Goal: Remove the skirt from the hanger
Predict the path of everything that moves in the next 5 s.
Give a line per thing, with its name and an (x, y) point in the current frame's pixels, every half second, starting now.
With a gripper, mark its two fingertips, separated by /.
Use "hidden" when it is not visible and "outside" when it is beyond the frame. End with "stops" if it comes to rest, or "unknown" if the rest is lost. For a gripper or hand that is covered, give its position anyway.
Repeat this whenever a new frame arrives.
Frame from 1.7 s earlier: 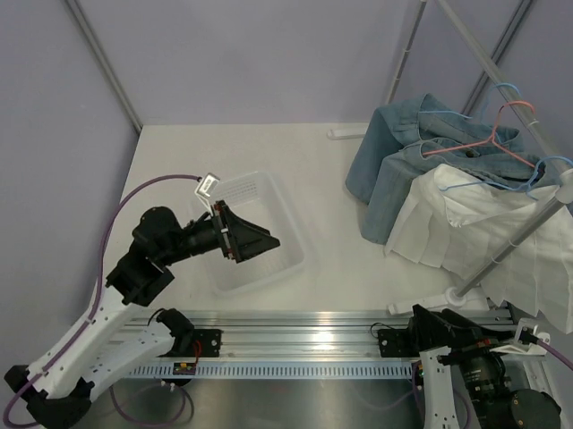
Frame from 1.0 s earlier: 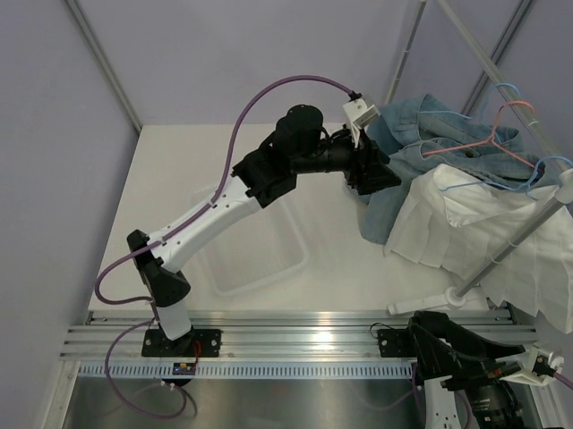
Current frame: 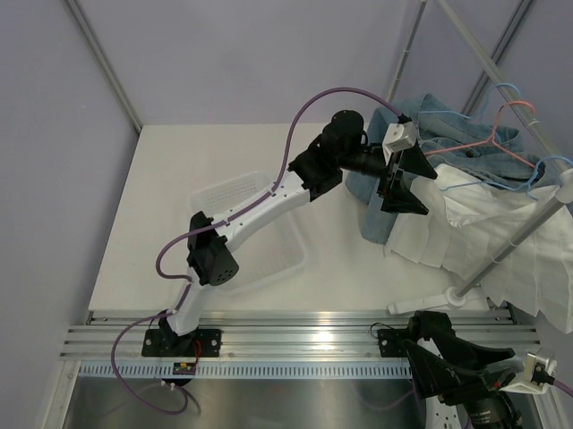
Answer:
white pleated skirt: (491, 238) (491, 238) (491, 238) (491, 238) (491, 238) (494, 244) (491, 244) (483, 226) (467, 212) (445, 218) (405, 216)
light blue wire hanger: (510, 190) (510, 190) (510, 190) (510, 190) (511, 191) (515, 192) (520, 190) (518, 171) (499, 159) (474, 169) (432, 169)
robot's left gripper: (436, 177)/(428, 210) (440, 170)/(437, 203) (467, 171)/(463, 208) (470, 165)/(474, 199) (476, 172)/(480, 206) (479, 191)/(482, 212) (480, 198)/(480, 199) (476, 175)/(476, 175) (457, 172)/(457, 172) (426, 181)/(426, 181) (389, 185)/(389, 186)
robot's right gripper: (410, 337)/(434, 326) (407, 340)/(430, 327) (404, 333)/(428, 323) (403, 342)/(427, 328) (403, 343)/(428, 329) (403, 343)/(428, 329) (403, 345)/(428, 330) (402, 341)/(427, 328) (402, 340)/(428, 327) (405, 327)/(434, 318) (411, 277)/(440, 282)

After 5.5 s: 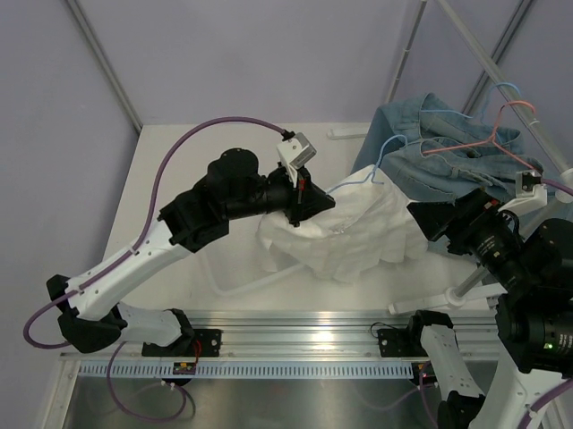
white pleated skirt: (346, 227) (345, 234) (345, 234) (343, 236) (341, 246) (347, 255) (354, 260) (352, 261) (348, 261) (323, 261) (262, 214)
light blue wire hanger: (367, 183) (366, 188) (367, 189) (365, 190) (363, 199) (367, 215) (374, 226) (381, 225) (397, 223) (381, 192) (396, 199)
robot's left gripper: (335, 202)/(335, 203) (335, 208)/(336, 209) (340, 206)/(341, 206) (339, 207)/(339, 208) (325, 191)/(347, 216) (269, 189)/(293, 219) (271, 223)/(290, 254) (287, 254)/(288, 258) (270, 249)/(271, 249) (286, 243)/(287, 244) (243, 152)/(243, 153)
robot's right gripper: (413, 203)/(434, 212) (407, 164)/(426, 174) (373, 173)/(390, 179) (362, 171)/(371, 173) (369, 179)/(370, 179) (383, 190)/(384, 190) (399, 197)/(400, 197) (408, 193)/(409, 193) (454, 196)/(454, 197) (423, 158)/(422, 159) (468, 157)/(468, 157)

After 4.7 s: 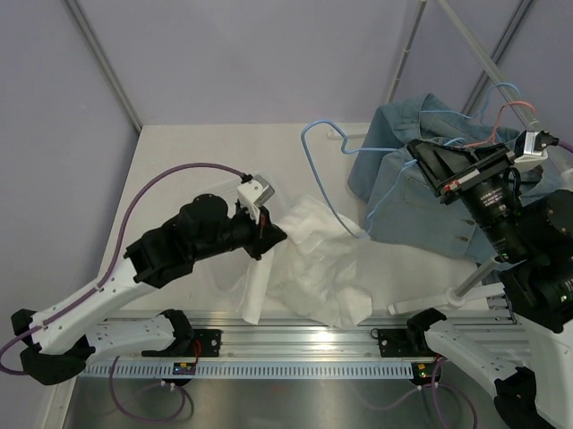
white pleated skirt: (309, 263) (231, 182) (233, 184) (241, 206) (243, 224) (239, 229) stops
light blue wire hanger: (365, 173) (417, 215) (411, 226) (401, 230) (380, 233) (371, 243) (372, 253) (372, 253) (371, 249) (338, 222) (303, 141)
robot's left gripper: (286, 234)/(286, 234) (205, 106)/(206, 106) (241, 151)/(241, 151) (256, 170)/(256, 170) (228, 219)/(229, 218) (203, 201)/(233, 191) (258, 182)/(269, 199) (289, 224)/(289, 245) (295, 243)/(296, 246) (283, 223)/(283, 223) (260, 152)/(261, 152)
robot's right gripper: (415, 143)/(415, 144) (488, 175)/(488, 175) (471, 185)/(471, 185) (456, 186)/(456, 187) (427, 187)/(428, 187) (412, 197)/(412, 197) (392, 212)/(393, 212) (389, 210)/(390, 210) (388, 208)/(389, 208) (393, 200)/(422, 208) (448, 225)/(466, 227)

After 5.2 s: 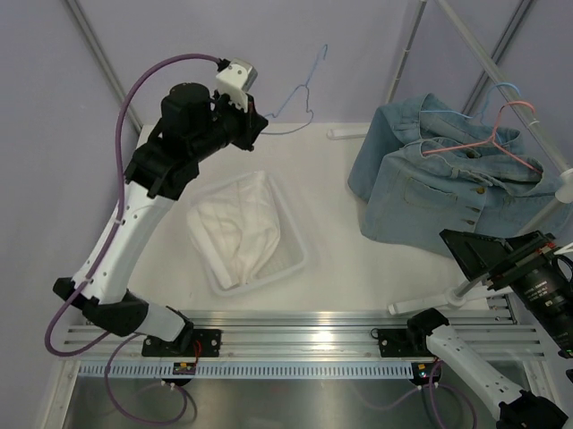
light blue wire hanger: (294, 105) (374, 85) (407, 62) (421, 74) (439, 77) (430, 82) (439, 77) (441, 83) (442, 75) (436, 77) (438, 79)
buttoned denim skirt: (462, 200) (462, 200) (462, 200) (462, 200) (462, 200) (462, 200) (462, 200) (462, 201) (457, 204) (426, 205) (416, 201)
pink wire hanger: (483, 147) (483, 147) (483, 147) (483, 147) (483, 147) (483, 147) (483, 147) (483, 148) (483, 153) (478, 172) (481, 167)
robot's left gripper: (267, 121)/(268, 121) (324, 96)/(324, 96) (342, 64)/(343, 64) (356, 76)/(356, 76) (335, 73)/(355, 86) (359, 113)/(365, 138) (379, 150)/(377, 174) (397, 162)/(397, 181) (406, 172)/(406, 173) (400, 161)/(400, 161) (403, 149)/(403, 149)
robot's right gripper: (445, 228)/(464, 231) (448, 242)/(464, 242) (452, 247)/(467, 247) (454, 250)/(469, 250) (447, 247)/(463, 249) (453, 243)/(469, 247) (463, 248)/(477, 249) (461, 248)/(476, 249) (464, 253)/(479, 253) (464, 253)/(479, 253) (470, 253)/(485, 253)

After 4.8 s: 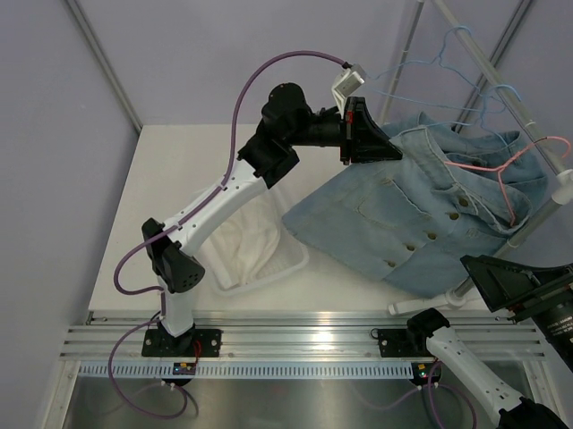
light blue wire hanger: (435, 79) (444, 81) (439, 85) (447, 82) (439, 89) (442, 86) (442, 85) (442, 86) (440, 86) (443, 82) (442, 82)
buttoned denim skirt: (412, 208) (423, 187) (395, 181) (340, 210) (314, 210) (323, 218) (316, 221) (334, 230) (350, 240) (359, 249) (366, 252)
pink wire hanger: (480, 176) (483, 150) (448, 139) (392, 160) (364, 164) (359, 172) (354, 175) (363, 188) (385, 202) (409, 215) (426, 223)
robot's left gripper: (402, 152)/(402, 152) (400, 132)/(400, 132) (363, 124)/(363, 124) (313, 152)/(313, 153) (299, 162)/(300, 162) (294, 170)/(294, 171) (292, 167)/(296, 173) (274, 183)/(284, 209) (285, 221)/(286, 225) (281, 220)/(281, 221) (280, 221)/(280, 222)
robot's right gripper: (467, 253)/(482, 253) (473, 256)/(488, 255) (465, 244)/(483, 244) (399, 166)/(423, 174) (393, 149)/(414, 155) (367, 142)/(385, 150) (370, 151)/(371, 151) (384, 167)/(384, 168) (410, 175)/(411, 175) (433, 188)/(433, 188) (457, 199)/(457, 200)

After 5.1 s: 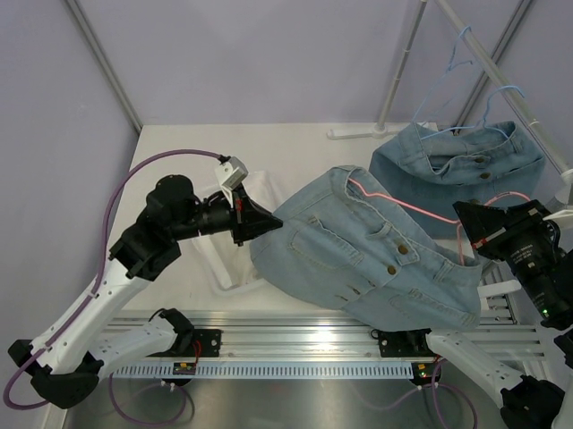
buttoned denim skirt: (367, 253) (367, 264) (307, 249) (254, 157) (222, 161) (234, 183) (237, 194) (234, 213) (235, 223) (237, 231) (238, 234)
pink wire hanger: (430, 224) (474, 219) (427, 183) (455, 189) (461, 200) (446, 204) (446, 212) (444, 214) (436, 219) (413, 226) (392, 244)
robot's left gripper: (281, 220)/(281, 221) (280, 231)/(280, 231) (293, 210)/(293, 210) (223, 82)/(223, 82) (206, 98)/(207, 98) (223, 138)/(223, 138) (207, 143)/(207, 143) (219, 164)/(219, 164) (225, 196)/(226, 196) (205, 196)/(229, 187) (247, 155)/(256, 174)
robot's right gripper: (462, 202)/(463, 202) (544, 211)/(544, 211) (472, 167)/(472, 167) (514, 165)/(513, 166) (521, 181)/(521, 182) (501, 184)/(502, 185) (503, 193)/(503, 193) (501, 195)/(501, 195) (495, 199)/(495, 199) (458, 196)/(458, 196) (423, 212)/(424, 212)

